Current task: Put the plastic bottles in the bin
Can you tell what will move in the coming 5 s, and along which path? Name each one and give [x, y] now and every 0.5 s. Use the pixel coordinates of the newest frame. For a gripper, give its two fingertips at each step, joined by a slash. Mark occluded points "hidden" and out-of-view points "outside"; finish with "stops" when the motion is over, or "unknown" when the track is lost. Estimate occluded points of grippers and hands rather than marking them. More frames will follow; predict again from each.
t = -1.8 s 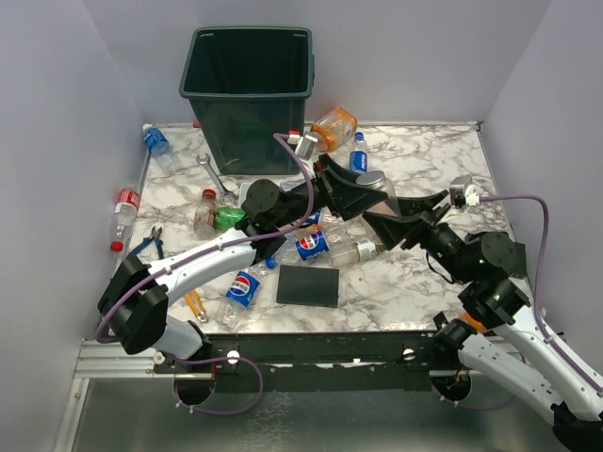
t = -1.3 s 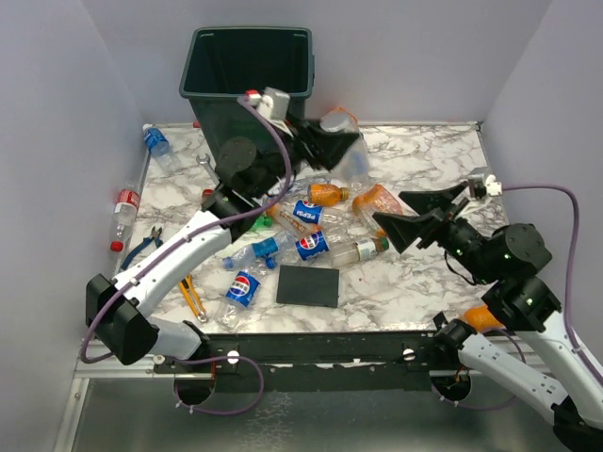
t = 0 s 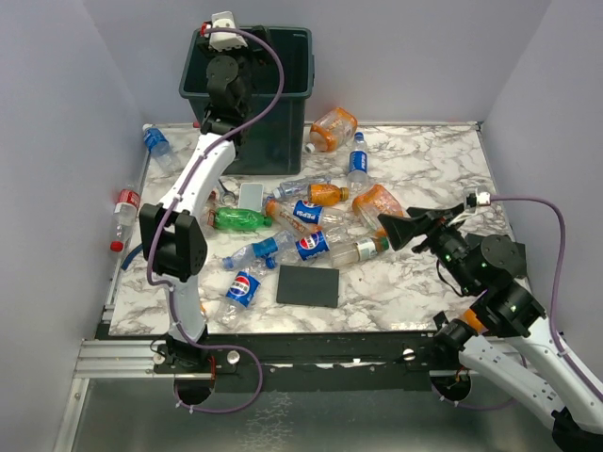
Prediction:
clear bottle with green cap: [358, 250] [358, 250] [358, 250] [358, 250] [358, 250] [357, 250] [373, 240] [376, 237] [371, 228] [374, 222] [380, 223]
robot's left gripper: [228, 35]/[264, 28] [297, 87]/[337, 96] [289, 183]/[323, 196] [297, 195]/[329, 207] [303, 203]/[333, 214] [304, 204]/[334, 215] [303, 202]/[334, 214] [340, 212]/[359, 235] [363, 239]/[371, 261] [369, 247]/[373, 257] [368, 232]/[379, 251]
robot's right gripper: [380, 213]/[407, 207] [392, 207]/[424, 216] [403, 223]/[430, 242] [391, 220]/[409, 239] [376, 236]/[388, 260] [368, 235]/[376, 253] [384, 233]/[393, 245] [384, 213]/[397, 213] [371, 217]/[383, 212] [362, 216]/[378, 209] [363, 218]/[369, 216]

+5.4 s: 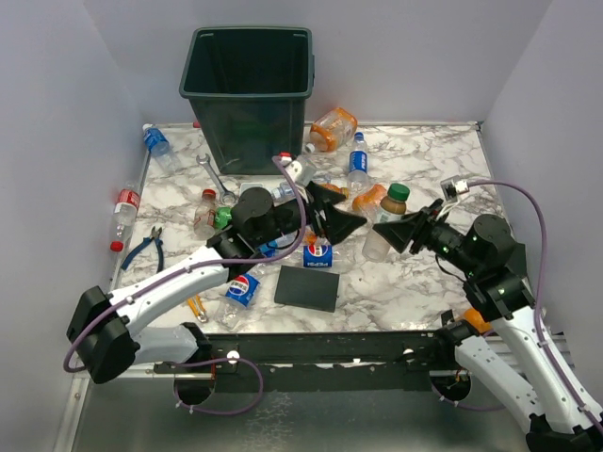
clear bottle with green cap: [385, 223] [383, 229] [380, 234] [371, 213] [329, 123] [274, 53] hidden hidden hidden hidden hidden
robot's left gripper: [346, 197]/[366, 218] [375, 181]/[394, 200] [391, 200]/[401, 212] [386, 190]/[394, 198] [320, 89]/[335, 95] outside [260, 35]/[279, 33] [238, 22]/[278, 16] [279, 164]/[312, 167] [279, 202]/[309, 205] [283, 206]/[313, 209]
robot's right gripper: [376, 224]/[386, 219] [373, 235]/[383, 227] [371, 236]/[381, 228] [368, 238]/[386, 222] [384, 226]/[404, 207] [388, 226]/[409, 221] [388, 222]/[410, 222] [393, 210]/[420, 213] [374, 231]/[400, 238] [389, 239]/[413, 257] [394, 202]/[415, 218]

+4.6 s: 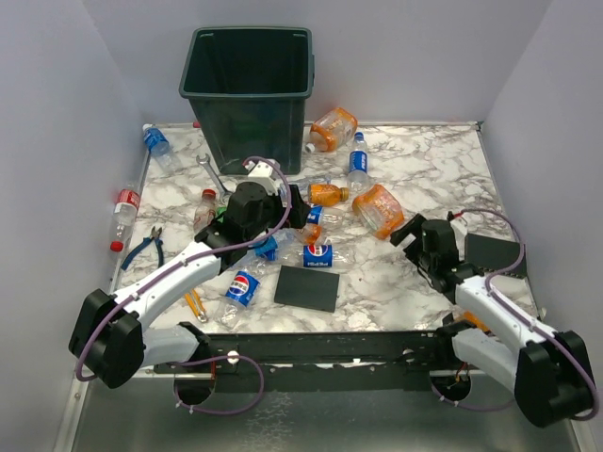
wide orange-labelled bottle: [379, 211] [379, 211] [379, 218] [382, 226] [381, 226] [379, 224] [377, 223] [376, 224] [374, 224] [378, 223] [379, 207]
robot's left gripper: [280, 204]/[310, 207] [284, 206]/[313, 210] [287, 207]/[316, 211] [292, 211]/[320, 215] [296, 213]/[324, 218] [297, 214]/[324, 219] [298, 214]/[325, 220] [299, 214]/[326, 220] [299, 213]/[326, 219] [299, 213]/[326, 219] [298, 206]/[326, 212]
robot's right gripper: [394, 233]/[417, 253] [393, 202]/[411, 215] [396, 220]/[406, 225] [393, 234]/[415, 247] [385, 253]/[409, 265] [381, 251]/[404, 262] [381, 247]/[404, 255] [370, 251]/[391, 257] [370, 258]/[383, 260] [375, 256]/[383, 257] [381, 239]/[390, 241]

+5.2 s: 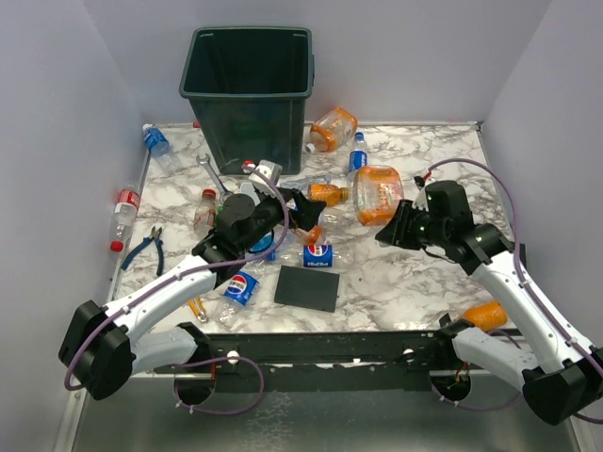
wide orange-labelled bottle: [378, 197] [361, 208] [358, 216] [351, 220] [355, 222] [349, 202] [360, 205] [359, 208] [357, 210] [343, 177] [322, 119]
robot's left gripper: [298, 192]/[326, 202] [323, 204]/[330, 237] [336, 193]/[334, 221] [346, 211]/[343, 222] [344, 209]/[344, 220] [339, 201]/[346, 212] [358, 208]/[359, 219] [358, 205]/[359, 229] [334, 148]/[348, 176] [355, 159]/[358, 165] [318, 89]/[326, 93]
robot's right gripper: [379, 237]/[387, 238] [374, 249]/[381, 249] [372, 256]/[379, 256] [370, 259]/[376, 259] [368, 237]/[391, 233] [383, 230]/[407, 218] [368, 233]/[385, 210] [367, 225]/[374, 212] [365, 226]/[372, 214] [363, 227]/[370, 215] [370, 232]/[387, 209]

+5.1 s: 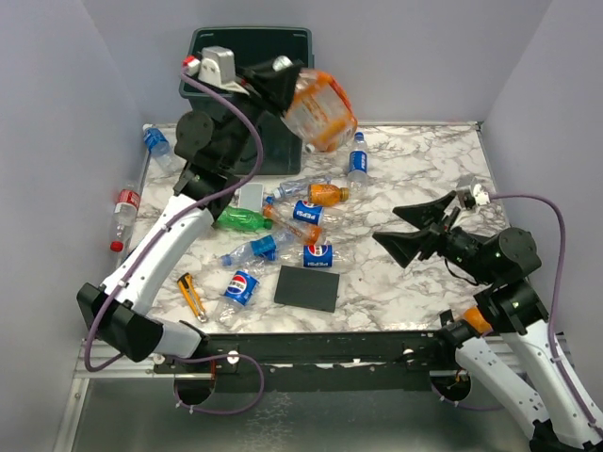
wide orange-labelled bottle: [318, 107] [258, 87] [211, 72] hidden hidden hidden hidden hidden hidden hidden hidden
Pepsi bottle: [314, 255] [314, 255] [314, 255] [314, 255] [314, 255] [314, 255] [314, 255] [314, 255] [324, 260] stops
robot's left gripper: [288, 58]/[298, 61] [205, 21]/[217, 18] [190, 43]/[201, 40] [179, 50]/[216, 37] [237, 44]/[282, 40] [264, 123]/[303, 131] [285, 203]/[315, 212] [284, 214]/[314, 223] [295, 237]/[322, 248] stops
robot's right gripper: [375, 230]/[393, 208] [373, 238]/[393, 225] [373, 236]/[394, 227] [374, 233]/[396, 225] [376, 230]/[399, 224] [375, 233]/[399, 236] [354, 252]/[375, 254] [339, 253]/[361, 251] [342, 246]/[357, 246] [351, 251]/[375, 250] [335, 263]/[361, 254]

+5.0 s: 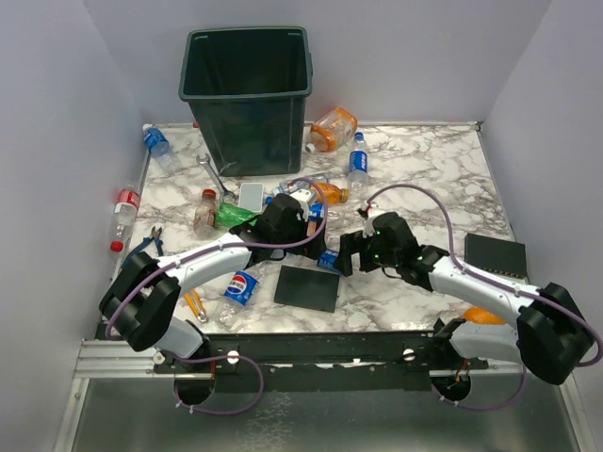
Pepsi bottle: [329, 260] [330, 257] [342, 254] [347, 256] [347, 249] [361, 231] [363, 231] [363, 229] [303, 134] [232, 74] hidden
Pepsi bottle: [311, 211] [311, 209] [317, 199] stops
slim orange-labelled bottle: [294, 223] [296, 222] [319, 217] [332, 213] stops
small orange juice bottle: [327, 193] [327, 192] [332, 179] stops
robot's left gripper: [299, 239]/[326, 249] [298, 237]/[325, 246] [298, 236]/[325, 245] [298, 237]/[326, 245] [299, 233]/[327, 241] [315, 189]/[341, 193] [348, 177]/[364, 179] [361, 183]/[364, 184] [306, 89]/[314, 90] [170, 11]/[182, 7] [187, 43]/[197, 39]
robot's right gripper: [335, 263]/[361, 255] [337, 269]/[364, 259] [343, 270]/[360, 264] [343, 280]/[363, 273] [347, 272]/[363, 268] [354, 258]/[367, 251] [354, 256]/[365, 246] [350, 257]/[365, 245] [359, 244]/[380, 226] [358, 256]/[379, 243] [361, 250]/[383, 240]

